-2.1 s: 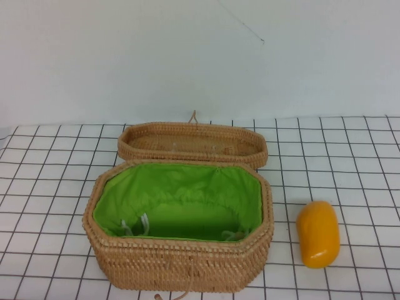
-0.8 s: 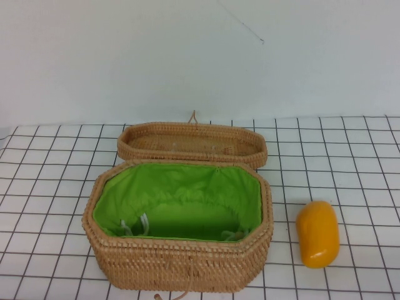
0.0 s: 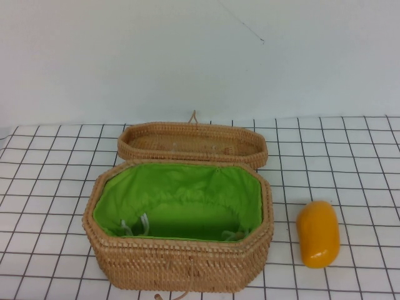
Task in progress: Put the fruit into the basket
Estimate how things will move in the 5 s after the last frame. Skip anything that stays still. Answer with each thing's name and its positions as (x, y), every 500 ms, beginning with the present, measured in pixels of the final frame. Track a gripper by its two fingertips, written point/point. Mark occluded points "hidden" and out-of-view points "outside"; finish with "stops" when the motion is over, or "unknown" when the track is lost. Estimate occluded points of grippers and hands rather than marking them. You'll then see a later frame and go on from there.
orange mango: (317, 234) (317, 234) (317, 234) (317, 234) (317, 234) (317, 234) (317, 234) (320, 234) (323, 229) (326, 221) (310, 177)
black robot gripper: outside outside outside outside (364, 185)/(370, 184) (342, 210)/(353, 208) (317, 222)/(354, 221) (303, 229)/(354, 229) (301, 230)/(349, 230) (302, 224)/(348, 223) (286, 186)/(325, 180)

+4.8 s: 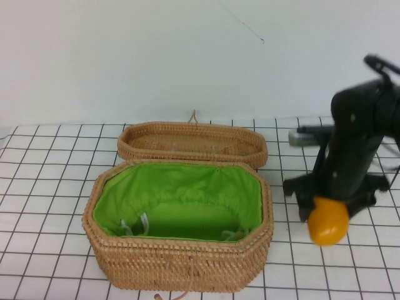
orange mango: (327, 216) (283, 119) (212, 163) (193, 193) (190, 212) (185, 224) (182, 226) stops
black robot gripper: (303, 221)/(347, 219) (259, 133)/(292, 122) (203, 186)/(222, 168) (190, 215)/(205, 195) (189, 229)/(203, 209) (193, 217)/(195, 200) (234, 159)/(214, 141) (313, 148)/(280, 122) (381, 227)/(341, 200) outside outside

